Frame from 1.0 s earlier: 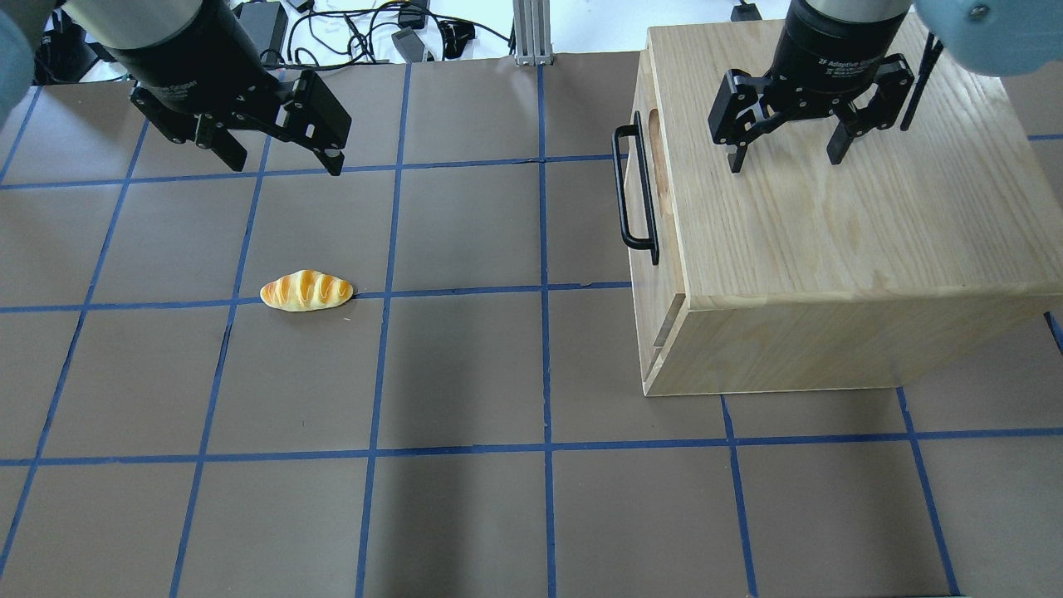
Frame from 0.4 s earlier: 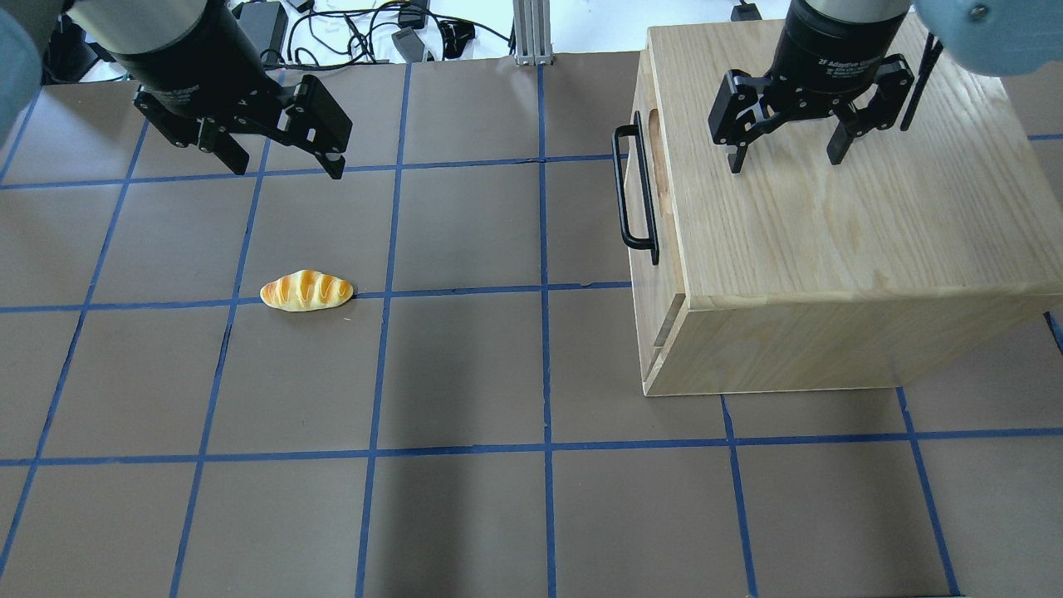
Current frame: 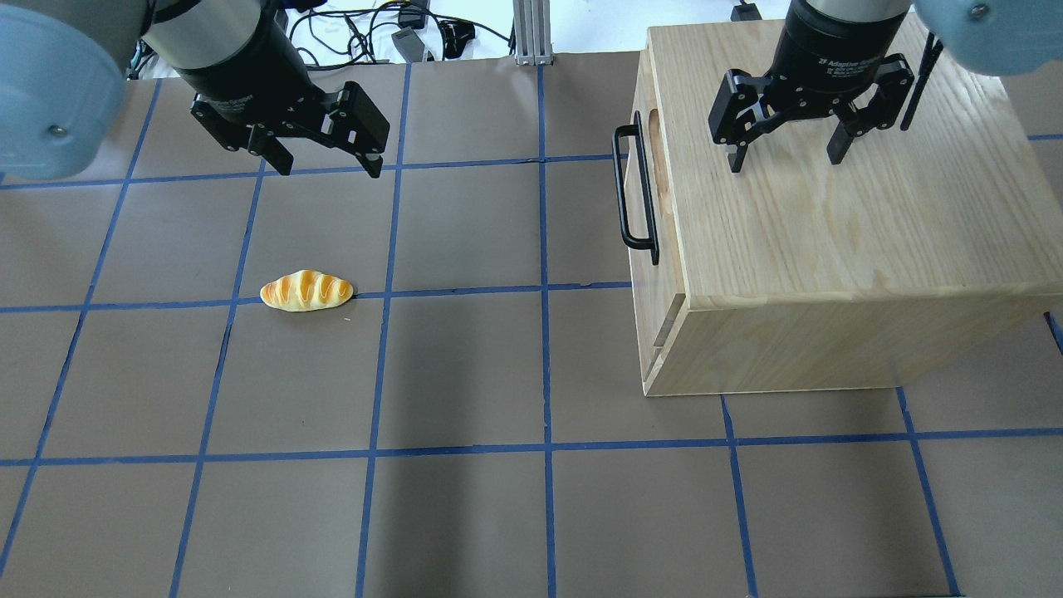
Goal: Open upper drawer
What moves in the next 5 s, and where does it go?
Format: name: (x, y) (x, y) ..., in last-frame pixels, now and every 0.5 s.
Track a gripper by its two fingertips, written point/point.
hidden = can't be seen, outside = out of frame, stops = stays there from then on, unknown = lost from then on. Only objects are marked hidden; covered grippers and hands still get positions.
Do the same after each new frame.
wooden upper drawer with black handle: (797, 198) (797, 198) (797, 198) (797, 198) (797, 198) (797, 198) (796, 198) (787, 198) (756, 199) (719, 200) (682, 201)
robot's left gripper: (292, 168)/(374, 171) (327, 180)/(407, 176) (457, 177)/(528, 155) (529, 180)/(596, 149) (554, 193)/(620, 163) (560, 196)/(626, 168) (562, 203)/(627, 176) (546, 196)/(613, 176) (519, 189)/(586, 175) (480, 191)/(547, 180) (432, 198)/(500, 188)

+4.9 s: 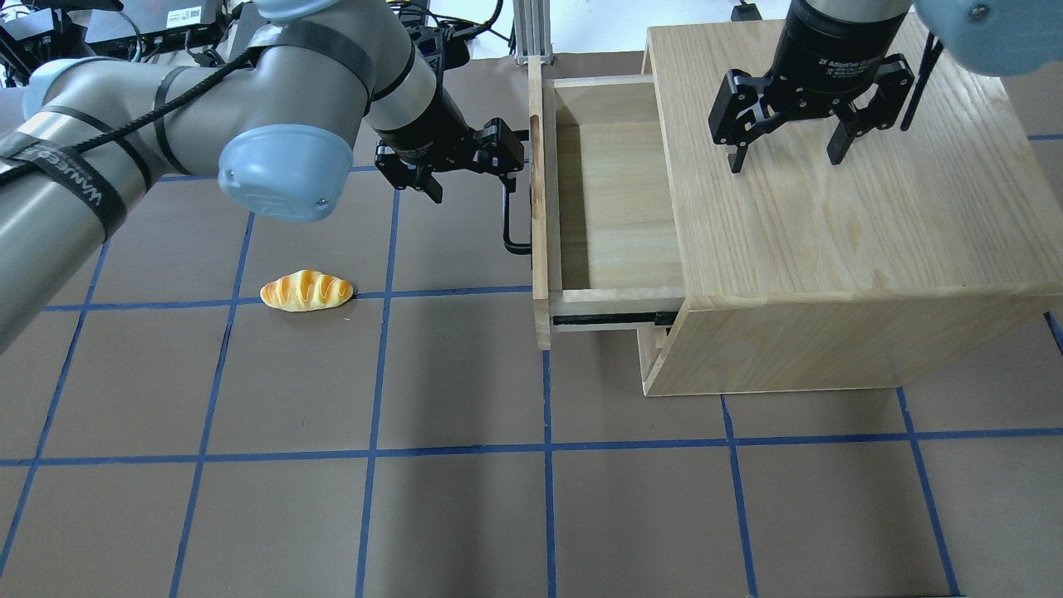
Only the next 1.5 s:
robot's left gripper: (443, 196)/(510, 186) (411, 195)/(479, 185) (303, 181)/(381, 177) (226, 179)/(317, 183)

